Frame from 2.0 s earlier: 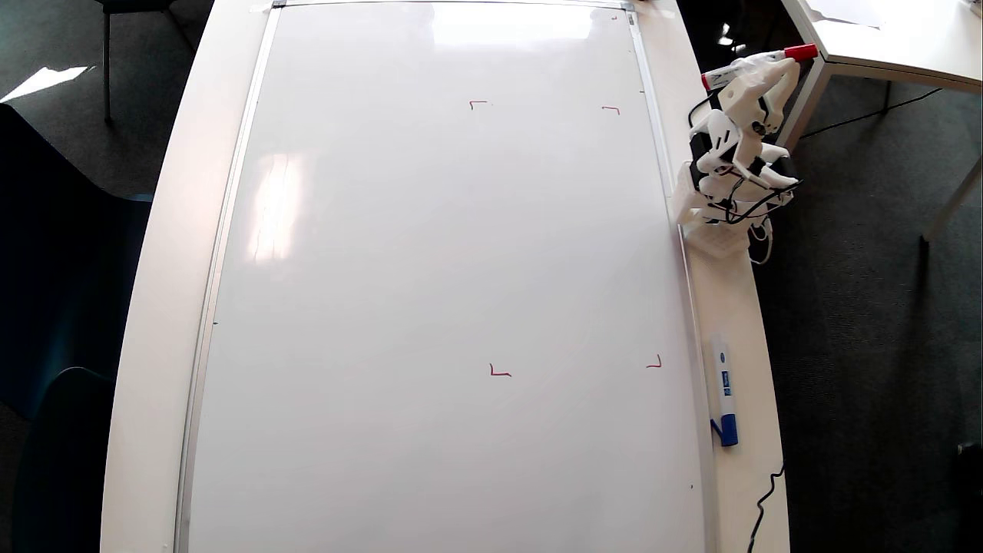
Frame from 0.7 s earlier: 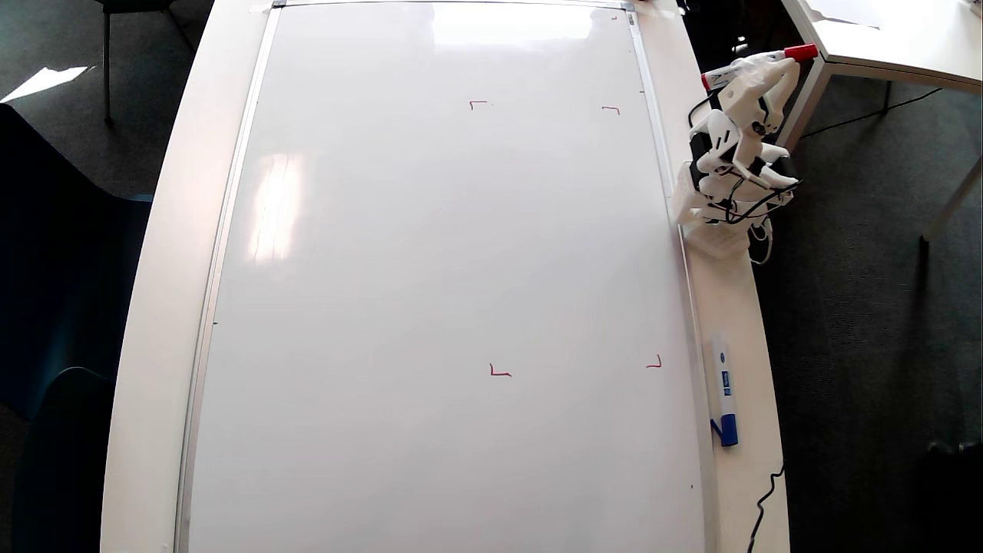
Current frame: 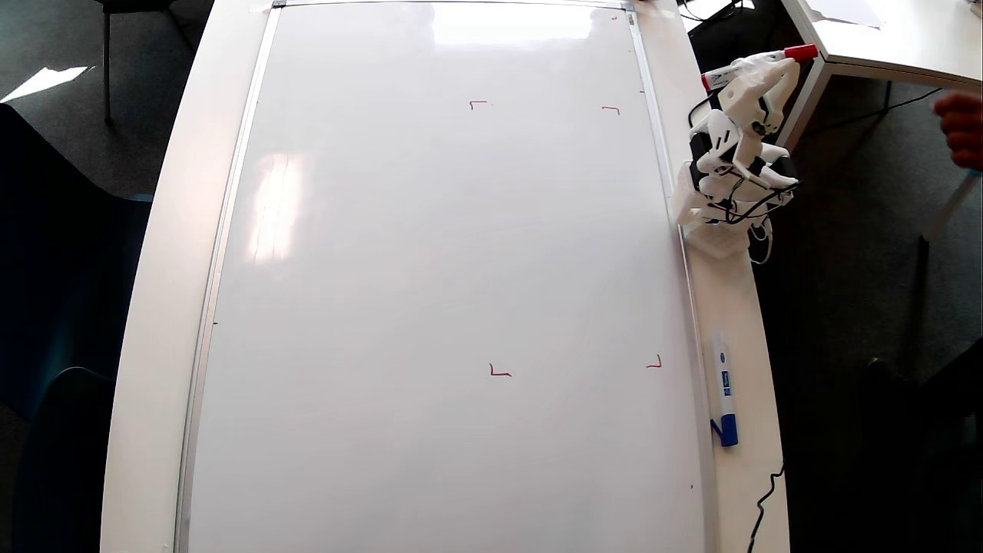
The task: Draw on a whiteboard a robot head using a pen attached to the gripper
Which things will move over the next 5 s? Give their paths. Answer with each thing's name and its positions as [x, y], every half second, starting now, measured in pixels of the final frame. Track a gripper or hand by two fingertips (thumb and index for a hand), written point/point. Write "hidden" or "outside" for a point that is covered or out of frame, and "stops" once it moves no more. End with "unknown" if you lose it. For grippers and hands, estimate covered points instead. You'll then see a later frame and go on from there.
red whiteboard marker: [751, 66] [751, 66] [751, 66] [751, 66] [760, 53] [752, 24] [681, 15] [593, 77] [540, 187] [524, 245] [520, 268]
red marker cap: [800, 52] [800, 52] [783, 190] [765, 329] [754, 412] stops
human hand: [938, 114]/[935, 104] [805, 60]/[802, 45] [782, 201]/[785, 183] [759, 341]/[767, 321] [745, 425]/[757, 404] outside outside outside outside outside outside
gripper: [797, 60]/[797, 60] [797, 60]/[797, 60] [797, 60]/[797, 60] [797, 60]/[797, 60] [799, 57]/[799, 57] outside outside [551, 128]/[551, 128] [506, 245]/[505, 245] [518, 293]/[518, 293] [507, 315]/[507, 315]

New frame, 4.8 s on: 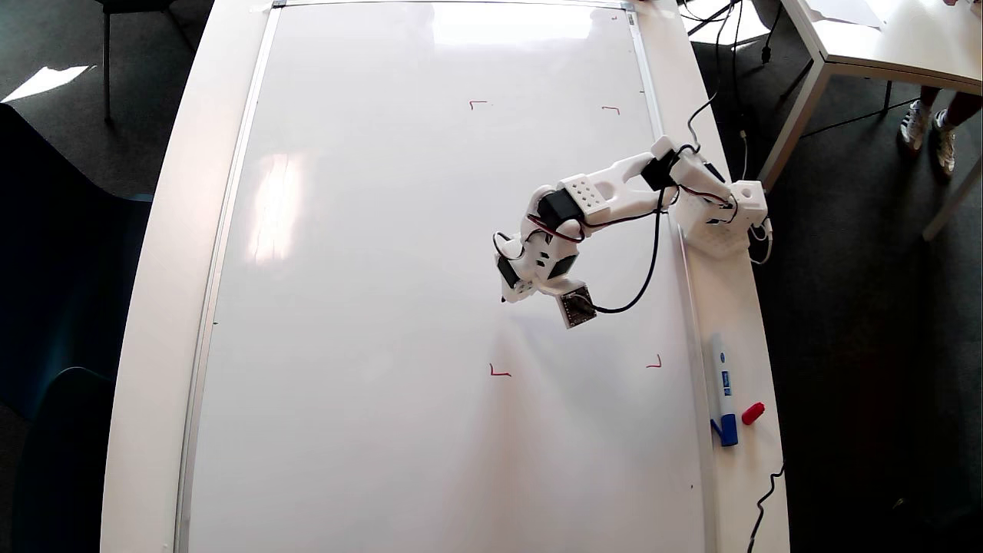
red whiteboard marker: [519, 261] [522, 278] [527, 273] [531, 281] [551, 272] [579, 263] [602, 252] [598, 233] [586, 205] [584, 168] [584, 142]
gripper: [511, 306]/[510, 306] [512, 323]/[512, 323] [521, 324]/[521, 324] [531, 329]/[531, 329] [556, 318]/[556, 318] [586, 312]/[586, 311] [612, 292]/[611, 292] [606, 281]/[606, 280] [594, 247]/[594, 247] [597, 210]/[597, 210] [598, 181]/[598, 180]

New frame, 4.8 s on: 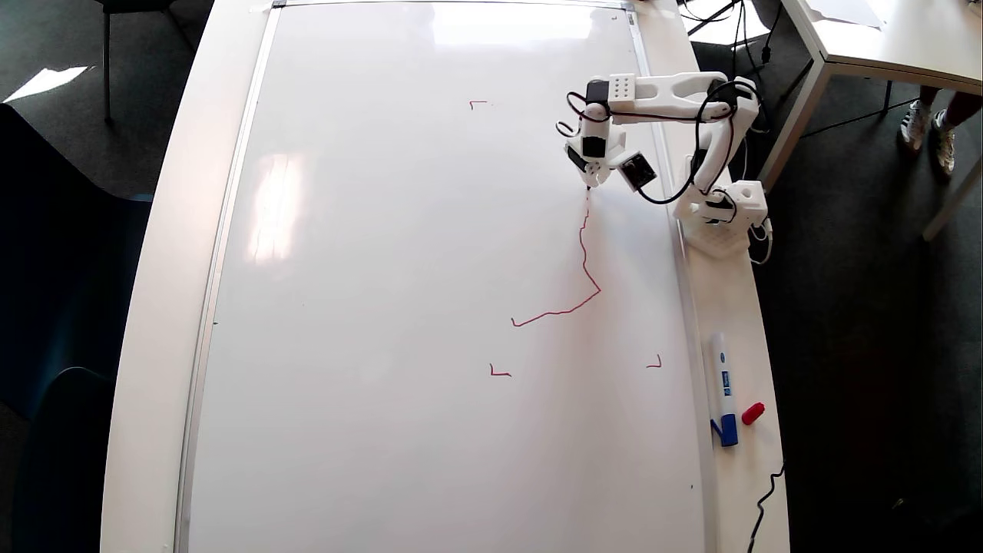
red whiteboard marker: [585, 146] [583, 135] [581, 125] [573, 121] [559, 128] [541, 150] [523, 171] [515, 201] [523, 241] [530, 258] [534, 240]
gripper: [596, 191]/[596, 190] [600, 170]/[600, 169] [587, 162]/[587, 162] [585, 165]/[585, 165] [551, 163]/[551, 163] [513, 163]/[513, 163] [512, 193]/[512, 193] [520, 259]/[520, 258] [526, 303]/[526, 303] [535, 318]/[535, 318] [527, 285]/[526, 284]

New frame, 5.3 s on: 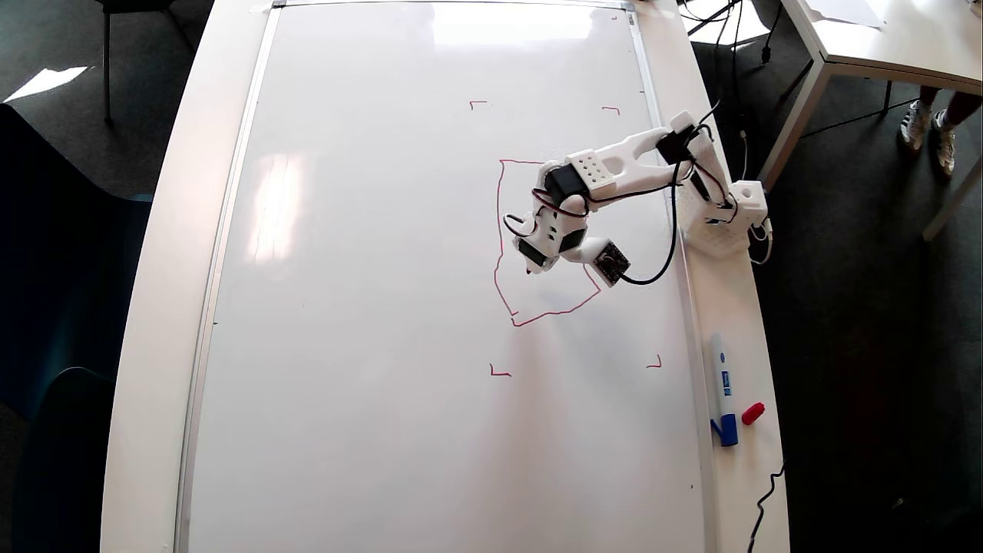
red whiteboard marker: [536, 229] [539, 237] [541, 245] [544, 253] [536, 250] [534, 240] [538, 232] [548, 239] [550, 247] [549, 240] [546, 195]
gripper: [540, 273]/[540, 273] [549, 290]/[549, 290] [551, 295]/[551, 295] [547, 300]/[547, 300] [535, 299]/[535, 299] [530, 282]/[530, 282] [549, 275]/[549, 275] [558, 279]/[557, 279] [558, 290]/[558, 290] [554, 298]/[554, 298] [544, 240]/[544, 240]

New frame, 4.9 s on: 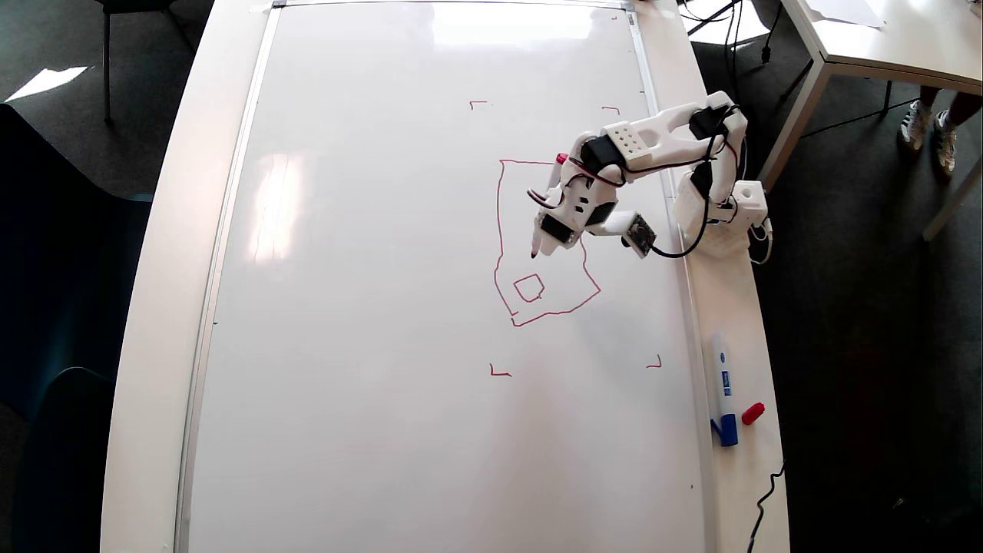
red whiteboard marker: [547, 206] [544, 151] [542, 155] [540, 159] [535, 163] [530, 164] [525, 157] [528, 146] [535, 155] [541, 164] [541, 167]
gripper: [548, 258]/[548, 258] [546, 197]/[545, 197] [551, 200]/[551, 200] [542, 207]/[542, 207] [543, 213]/[543, 213] [527, 213]/[527, 213] [526, 203]/[526, 203] [531, 191]/[531, 191] [553, 197]/[553, 197] [548, 211]/[548, 211] [540, 212]/[540, 212]

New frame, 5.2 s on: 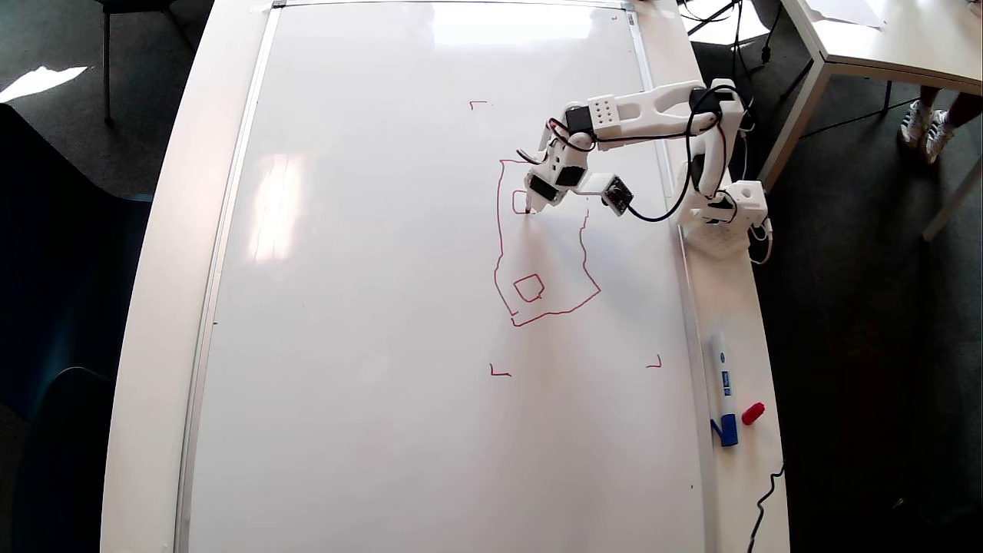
red whiteboard marker: [539, 167] [544, 170] [561, 190] [565, 198] [561, 203] [556, 201] [552, 186] [559, 184] [570, 186] [573, 200] [561, 187]
gripper: [540, 212]/[540, 212] [541, 218]/[540, 218] [562, 238]/[562, 238] [567, 244]/[567, 244] [564, 250]/[564, 250] [557, 248]/[557, 248] [551, 230]/[551, 230] [560, 229]/[560, 229] [578, 229]/[578, 229] [578, 244]/[578, 244] [562, 236]/[562, 236]

